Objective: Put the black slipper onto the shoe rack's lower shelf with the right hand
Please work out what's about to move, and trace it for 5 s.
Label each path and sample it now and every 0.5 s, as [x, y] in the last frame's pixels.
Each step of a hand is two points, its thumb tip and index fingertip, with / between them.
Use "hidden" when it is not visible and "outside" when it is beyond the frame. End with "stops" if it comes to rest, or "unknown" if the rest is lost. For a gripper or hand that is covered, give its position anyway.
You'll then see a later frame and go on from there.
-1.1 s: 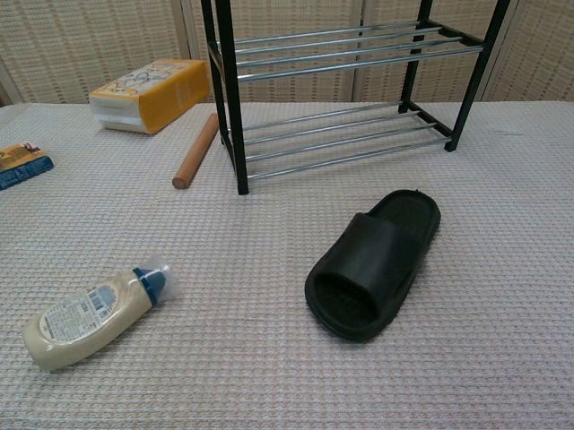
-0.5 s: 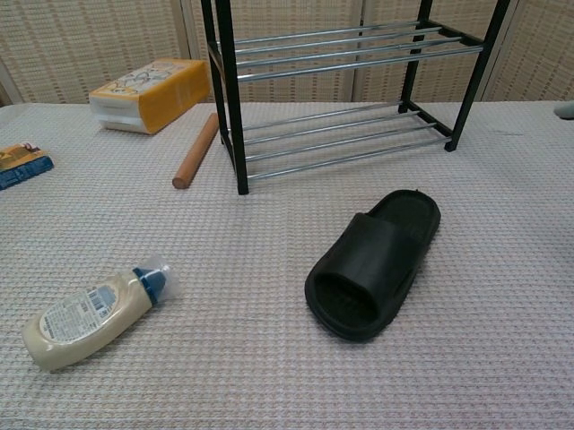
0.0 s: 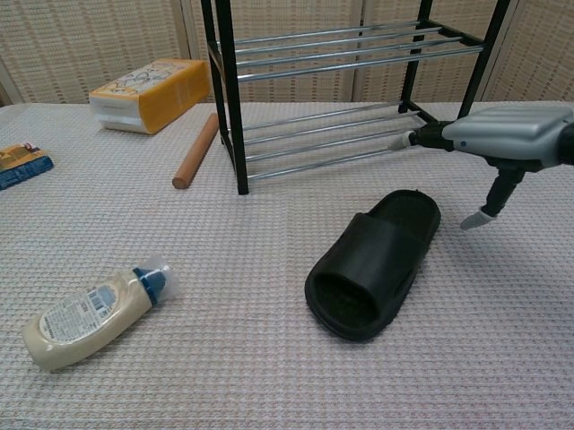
black slipper: [374, 263] [373, 264] [373, 265] [374, 268] [361, 269] [379, 233] [405, 164] [383, 142] [367, 125] [358, 125] [343, 135]
right robot hand: [463, 226]/[389, 146] [446, 242]/[369, 182] [450, 252]/[372, 193] [452, 260]/[373, 199] [434, 254]/[353, 204] [446, 233]/[392, 184] [462, 185]/[430, 127] [428, 166]/[410, 119] [405, 149]/[399, 103] [390, 147]/[389, 94] [379, 154]/[374, 101]

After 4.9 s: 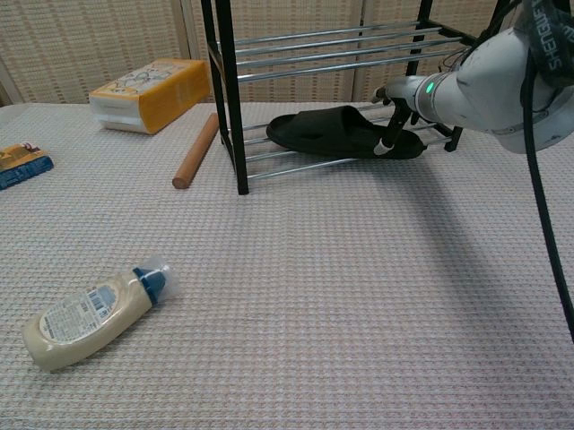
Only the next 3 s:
black slipper: [343, 135] [343, 133] [341, 133] [336, 130] stops
right robot hand: [376, 152]/[372, 100] [394, 162]/[380, 102] [419, 179]/[396, 117] [421, 194]/[391, 130] [415, 202]/[382, 135] [446, 178]/[411, 100] outside

